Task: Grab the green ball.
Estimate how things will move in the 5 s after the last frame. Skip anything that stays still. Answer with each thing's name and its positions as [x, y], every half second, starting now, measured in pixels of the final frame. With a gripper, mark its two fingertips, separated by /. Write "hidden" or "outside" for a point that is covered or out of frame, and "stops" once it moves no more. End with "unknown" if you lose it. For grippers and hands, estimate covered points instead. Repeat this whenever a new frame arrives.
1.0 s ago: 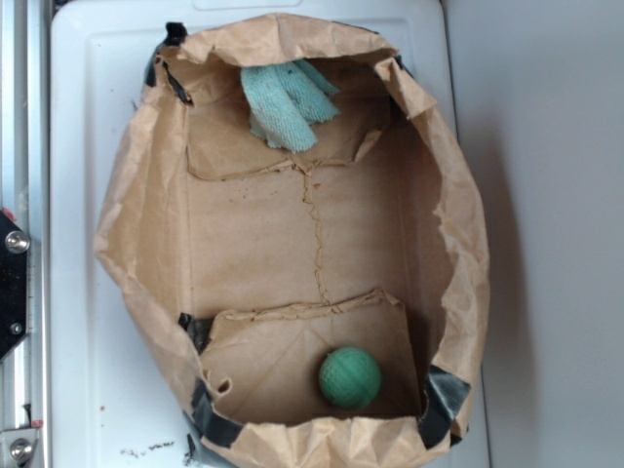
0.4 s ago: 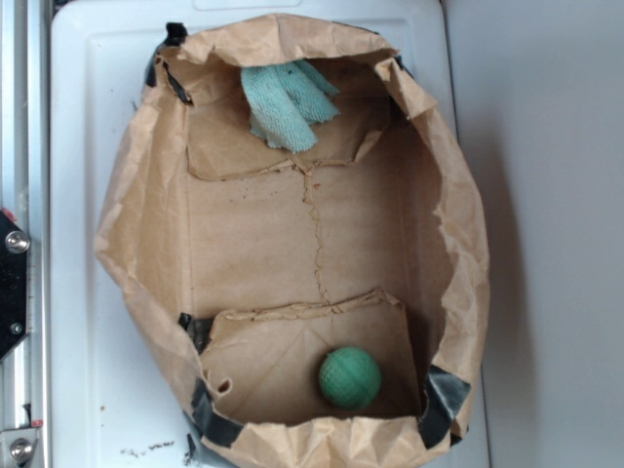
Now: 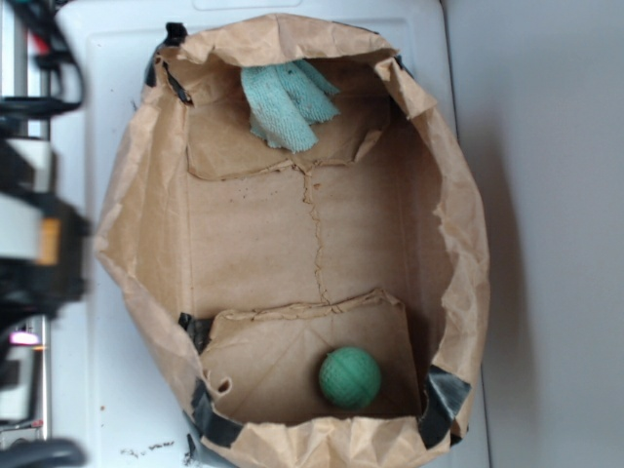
black robot gripper: outside [166, 224]/[100, 268] [294, 224]/[223, 267] [347, 256]/[279, 300] [348, 273]/[280, 316] [345, 283]/[277, 325] [351, 311]/[282, 342] [374, 346]/[303, 364] [389, 373]/[319, 387] [386, 373]/[328, 385] [388, 371]/[330, 384]

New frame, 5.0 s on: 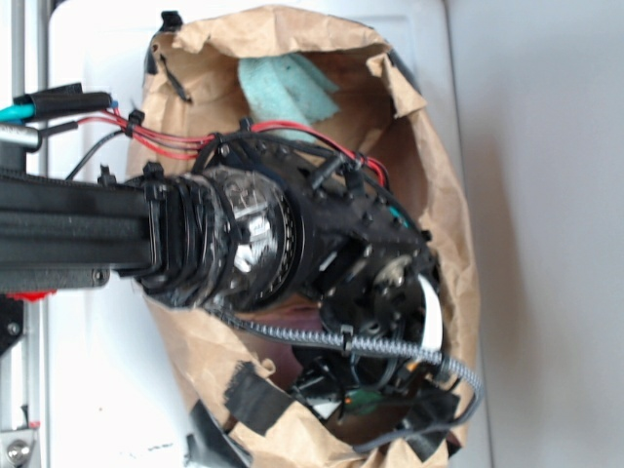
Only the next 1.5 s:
green ball: [359, 380] [360, 336] [350, 280] hidden
black robot gripper: [388, 371]/[330, 384] [390, 324]/[330, 342] [381, 264]/[319, 289] [375, 200]/[314, 234]

